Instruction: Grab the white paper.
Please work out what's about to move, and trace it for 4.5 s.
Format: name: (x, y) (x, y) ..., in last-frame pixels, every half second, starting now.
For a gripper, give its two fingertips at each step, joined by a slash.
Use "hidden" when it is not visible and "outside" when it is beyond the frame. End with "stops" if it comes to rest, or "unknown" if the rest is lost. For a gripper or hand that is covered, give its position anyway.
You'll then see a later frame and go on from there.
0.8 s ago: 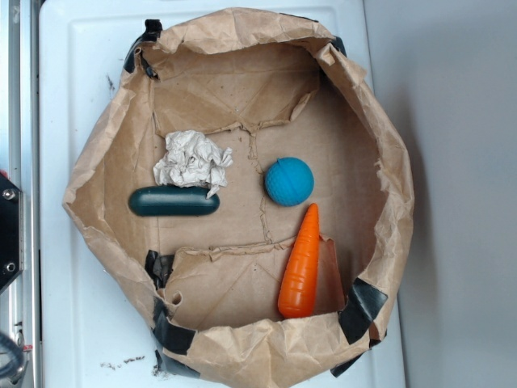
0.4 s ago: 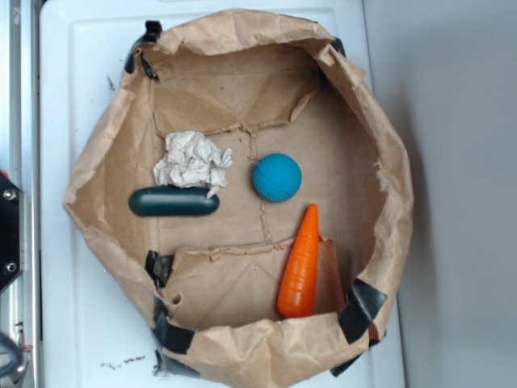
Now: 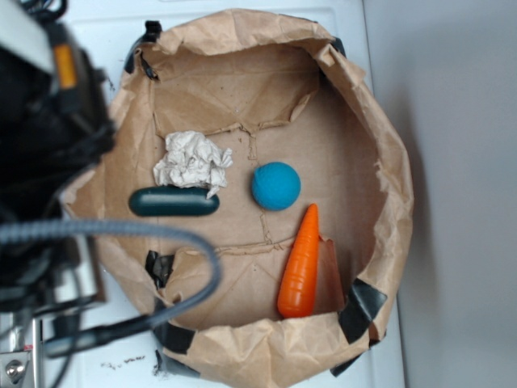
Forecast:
blue dimpled ball: (275, 186) (275, 185) (275, 184) (275, 184) (275, 184) (275, 183) (266, 184) (248, 175) (247, 169) (250, 167)
dark green toy cucumber: (174, 201) (174, 201) (174, 201) (174, 201) (174, 201) (176, 202) (179, 202) (179, 203) (180, 210) (178, 180)
black robot gripper: (39, 291)/(89, 271) (123, 244)/(166, 224) (174, 213)/(212, 194) (175, 210)/(212, 192) (208, 210)/(242, 192) (238, 203)/(268, 185) (230, 196)/(259, 179) (195, 188)/(222, 171) (188, 181)/(211, 168) (187, 174)/(205, 163)

